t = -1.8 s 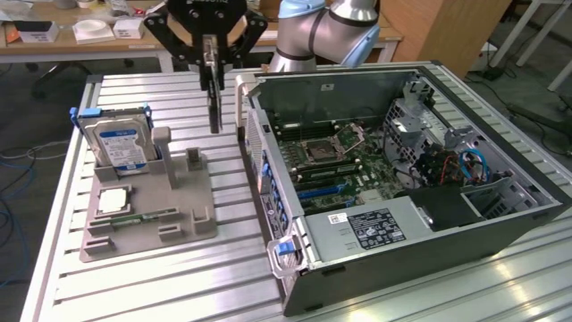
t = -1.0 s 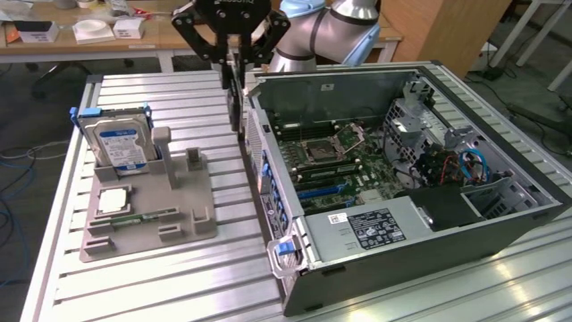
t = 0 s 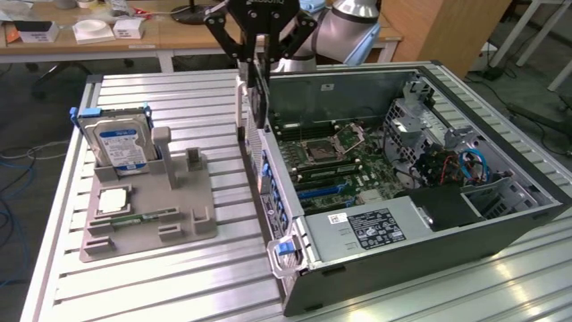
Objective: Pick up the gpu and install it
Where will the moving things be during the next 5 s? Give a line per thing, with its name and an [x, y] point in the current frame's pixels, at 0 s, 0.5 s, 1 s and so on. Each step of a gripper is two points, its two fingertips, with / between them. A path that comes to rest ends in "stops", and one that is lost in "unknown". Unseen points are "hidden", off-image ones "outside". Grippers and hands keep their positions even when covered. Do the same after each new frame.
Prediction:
graphics card: [259, 89] [270, 89] [279, 89] [287, 88] [297, 87] [307, 87] [317, 86] [327, 86] [337, 85] [343, 85] [348, 84]
gripper: [260, 86]/[249, 86] [272, 85]/[261, 85] [280, 84]/[268, 84] [286, 84]/[275, 84] [297, 83]/[286, 83] [308, 83]/[297, 83] [319, 82]/[308, 82] [329, 82]/[319, 82] [339, 82]/[330, 82] [350, 82]/[340, 82] [358, 82]/[348, 82]

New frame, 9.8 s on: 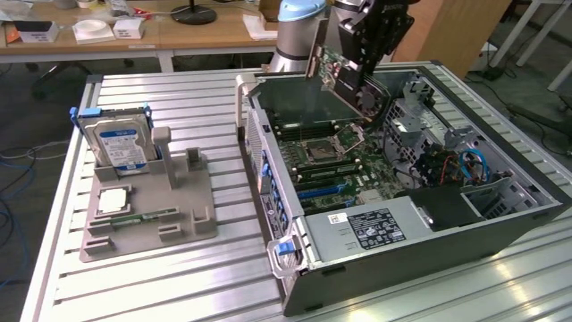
graphics card: [348, 85] [346, 85] [345, 86] [343, 86] [342, 87] [341, 89] [340, 90] [340, 92] [340, 94] stops
gripper: [360, 82]/[353, 84] [360, 83]/[353, 85] [359, 84]/[353, 87] [359, 86]/[353, 89] [358, 87]/[353, 91] [357, 89]/[354, 93] [357, 90]/[354, 95] [356, 91]/[355, 96] stops

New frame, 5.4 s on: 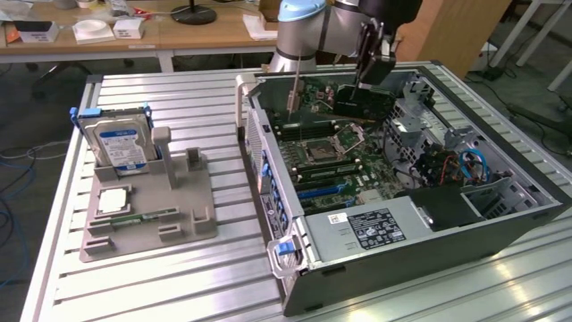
graphics card: [341, 99] [341, 101] [341, 103] [341, 105] [341, 107] [342, 110] [342, 112] [342, 113] [341, 116] [339, 120] [338, 124]
gripper: [356, 95]/[357, 100] [356, 95]/[357, 101] [355, 97]/[357, 103] [355, 98]/[357, 104] [355, 99]/[358, 105] [355, 100]/[359, 106] [356, 101]/[360, 107] [356, 102]/[360, 108] [355, 106]/[359, 112] [353, 110]/[357, 116] [352, 115]/[356, 121]

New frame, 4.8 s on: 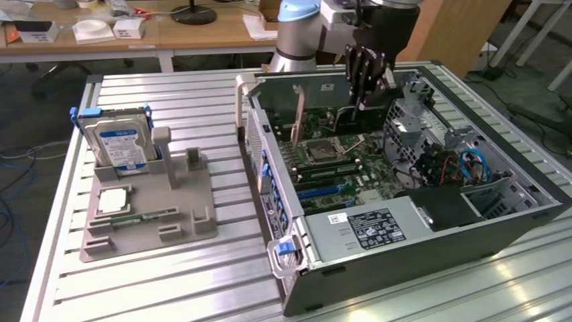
graphics card: [339, 123] [337, 127] [336, 131] [335, 136] [335, 140] [335, 144] [335, 147] [334, 151] [334, 154] [333, 158] [332, 161]
gripper: [353, 113]/[356, 119] [351, 117]/[355, 123] [350, 122]/[354, 128] [349, 125]/[352, 131] [348, 129]/[351, 135] [348, 134]/[351, 140] [348, 138]/[351, 144] [348, 141]/[351, 148] [348, 143]/[351, 149] [348, 147]/[352, 154] [349, 151]/[352, 158]

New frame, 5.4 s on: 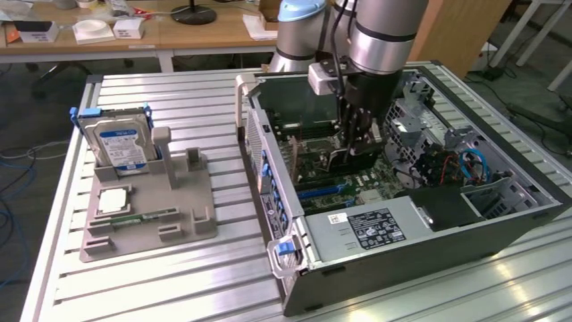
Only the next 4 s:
graphics card: [330, 164] [327, 167] [325, 170] [323, 174] [321, 175] [321, 177] stops
gripper: [346, 154]/[349, 161] [343, 158]/[346, 164] [341, 162]/[344, 168] [337, 164]/[341, 171] [336, 166]/[339, 172] stops

